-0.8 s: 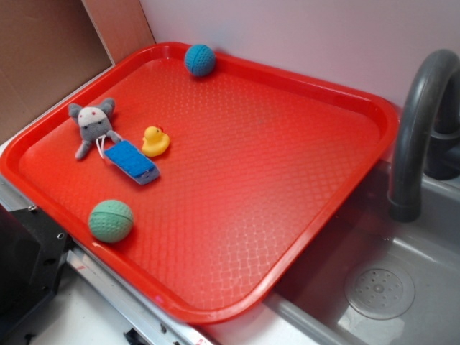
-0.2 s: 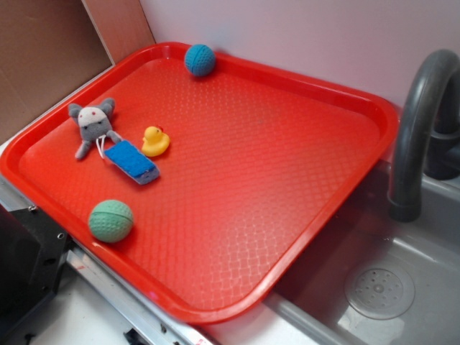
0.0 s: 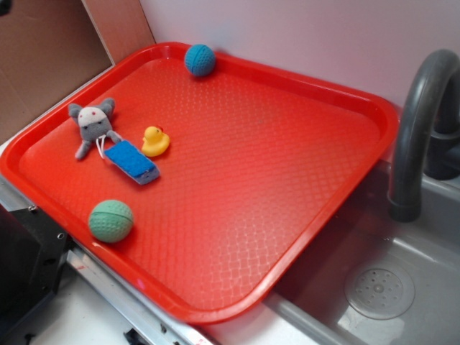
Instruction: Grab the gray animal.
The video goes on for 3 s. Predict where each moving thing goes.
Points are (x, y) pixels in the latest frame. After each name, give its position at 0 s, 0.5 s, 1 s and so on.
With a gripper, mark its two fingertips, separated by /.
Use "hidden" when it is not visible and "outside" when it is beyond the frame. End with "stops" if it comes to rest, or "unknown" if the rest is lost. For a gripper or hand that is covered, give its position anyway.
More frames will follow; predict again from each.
gray plush animal: (94, 126) (94, 126) (94, 126) (93, 125) (93, 125) (86, 106) (80, 87)
robot's right gripper: outside/(1, 13) (11, 63)/(66, 39) (41, 90)/(92, 69) (63, 119)/(109, 99) (79, 129)/(121, 111) (94, 127)/(124, 114) (89, 112)/(120, 102)

